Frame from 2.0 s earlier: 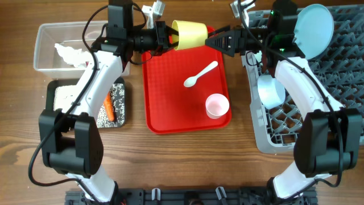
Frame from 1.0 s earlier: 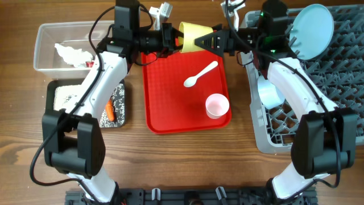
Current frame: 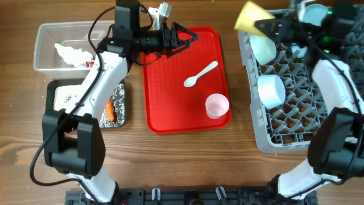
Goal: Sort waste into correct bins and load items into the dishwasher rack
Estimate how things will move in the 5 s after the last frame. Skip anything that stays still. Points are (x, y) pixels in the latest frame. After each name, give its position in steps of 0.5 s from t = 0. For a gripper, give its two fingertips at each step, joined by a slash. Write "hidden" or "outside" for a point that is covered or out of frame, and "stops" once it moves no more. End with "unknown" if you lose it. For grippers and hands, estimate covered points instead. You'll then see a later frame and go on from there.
yellow cup: (253, 19) (300, 17) (302, 24) (299, 49) (306, 85) (314, 93) (313, 92) (310, 95) stops
robot's left gripper: (190, 44)/(197, 37) (157, 49)/(176, 34) (153, 48)/(173, 34) (153, 48)/(173, 34) (153, 48)/(173, 34) (153, 48)/(173, 34) (153, 48)/(173, 34) (153, 48)/(173, 34) (153, 48)/(173, 34) (153, 48)/(173, 34) (166, 73)/(187, 64)
robot's right gripper: (256, 24)/(255, 20) (303, 13)/(308, 12) (296, 26)/(308, 30) (296, 52)/(313, 60) (302, 84)/(321, 96) (313, 90)/(333, 103) (307, 88)/(326, 99) (304, 88)/(322, 99) (297, 84)/(323, 100) (267, 65)/(296, 72) (263, 69)/(292, 75)

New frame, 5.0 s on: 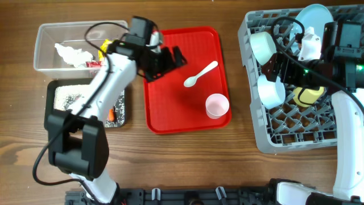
pink cup: (217, 106) (217, 106) (205, 102) (201, 69) (202, 67) (203, 66) (204, 64) (242, 57) (291, 53) (338, 96) (339, 105)
robot's left gripper: (166, 73)/(187, 64) (198, 97)/(217, 103) (195, 99)/(195, 99) (192, 68)/(192, 68) (197, 66)/(197, 66) (198, 65)/(198, 65) (196, 65)/(199, 64) (167, 59)/(188, 58) (156, 56)/(180, 56) stops
robot's right gripper: (263, 69)/(292, 75) (264, 72)/(293, 78) (262, 70)/(291, 75) (231, 73)/(239, 66) (208, 80)/(209, 64) (199, 78)/(201, 66) (200, 74)/(201, 64) (230, 56)/(238, 55) (285, 59)/(302, 67) (329, 88)/(348, 104) (329, 98)/(346, 113)

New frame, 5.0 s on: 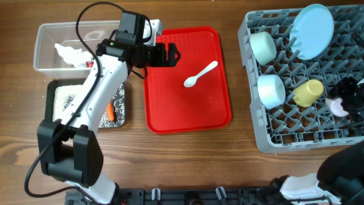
pink cup: (339, 105) (330, 109) (324, 110) (324, 110) (323, 110) (326, 107) stops
white plastic spoon: (200, 75) (200, 75) (200, 75) (200, 75) (200, 75) (200, 75) (200, 75) (200, 75) (200, 75) (199, 73) (195, 67)
robot's left gripper: (155, 56)/(180, 56) (155, 56)/(180, 56) (155, 56)/(180, 56) (155, 56)/(180, 56) (155, 56)/(180, 56) (155, 56)/(180, 56) (155, 56)/(180, 56) (152, 60)/(177, 60) (82, 71)/(108, 60) (78, 72)/(103, 60) (78, 72)/(103, 60)
robot's right gripper: (329, 98)/(346, 113) (323, 103)/(338, 118) (319, 99)/(341, 120) (326, 108)/(335, 117) (324, 112)/(333, 120) (333, 98)/(349, 116) (335, 62)/(356, 86) (234, 41)/(262, 47) (194, 63)/(210, 70) (185, 73)/(197, 80) (189, 70)/(189, 71)

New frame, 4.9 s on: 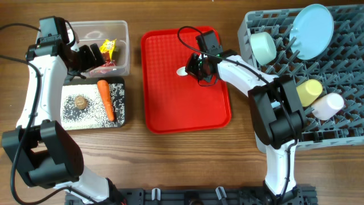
white plastic spoon: (195, 68) (196, 65) (226, 48) (304, 56) (329, 83) (314, 118) (318, 131) (320, 138) hidden hidden (320, 138)
robot's right gripper: (189, 71)/(190, 72) (191, 69)/(191, 69) (227, 53)/(227, 53) (307, 64)/(308, 64) (333, 86)/(333, 86) (312, 119)/(312, 119) (313, 129)/(314, 131) (301, 99)/(314, 111) (282, 100)/(303, 114) (282, 105)/(318, 106) (257, 107)/(289, 100)

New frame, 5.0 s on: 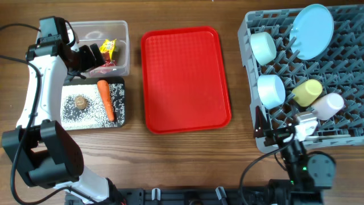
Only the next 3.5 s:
robot's left gripper: (77, 72)/(103, 60) (77, 72)/(102, 60) (77, 72)/(102, 60) (72, 58)/(106, 50) (73, 80)/(109, 78) (89, 101)/(120, 101) (97, 109)/(125, 108) (97, 109)/(125, 108)
robot's right gripper: (257, 107)/(289, 100) (251, 108)/(280, 102) stops

